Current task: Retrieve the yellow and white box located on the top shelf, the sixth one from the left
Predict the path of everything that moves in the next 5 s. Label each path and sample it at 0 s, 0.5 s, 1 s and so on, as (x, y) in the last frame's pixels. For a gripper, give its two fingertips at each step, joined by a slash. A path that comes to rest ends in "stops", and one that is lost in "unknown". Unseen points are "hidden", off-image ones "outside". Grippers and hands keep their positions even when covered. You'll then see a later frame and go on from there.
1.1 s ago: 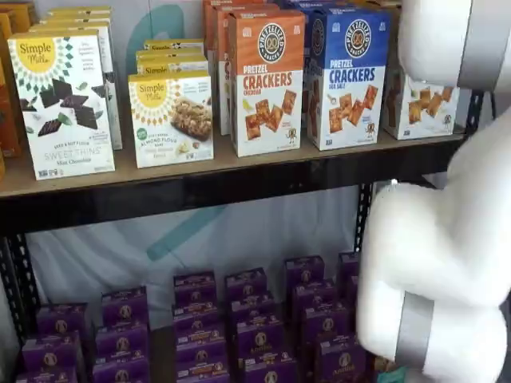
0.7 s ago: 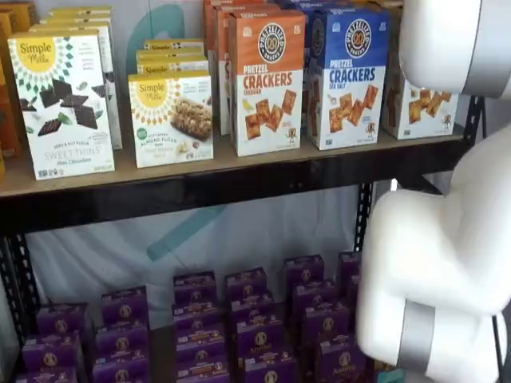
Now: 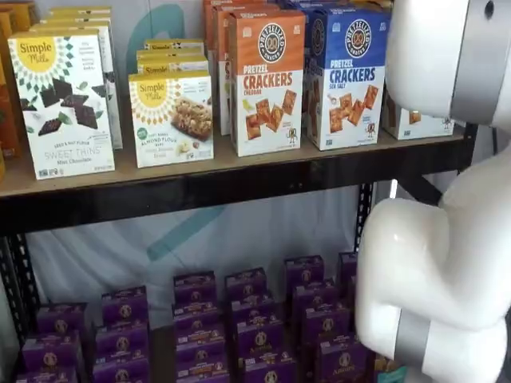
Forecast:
robot gripper: (408, 67)/(483, 65) (408, 75)/(484, 73) (412, 55)/(482, 53) (412, 50)/(480, 49) (412, 45)/(478, 44) (412, 41)/(476, 39) (414, 42)/(474, 41) (416, 43)/(473, 42) stops

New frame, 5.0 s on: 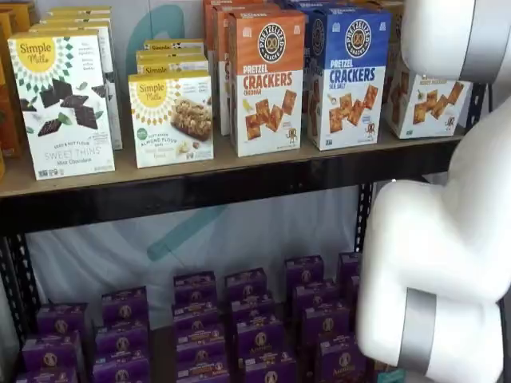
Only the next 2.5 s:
yellow and white pretzel cracker box: (434, 71) (441, 74) (450, 83) (447, 97) (437, 107) (427, 114)
robot gripper: (420, 44)/(473, 45) (423, 47)/(477, 48) (428, 55)/(485, 57) (425, 69)/(485, 71) (414, 81)/(477, 83) (410, 91)/(472, 93)

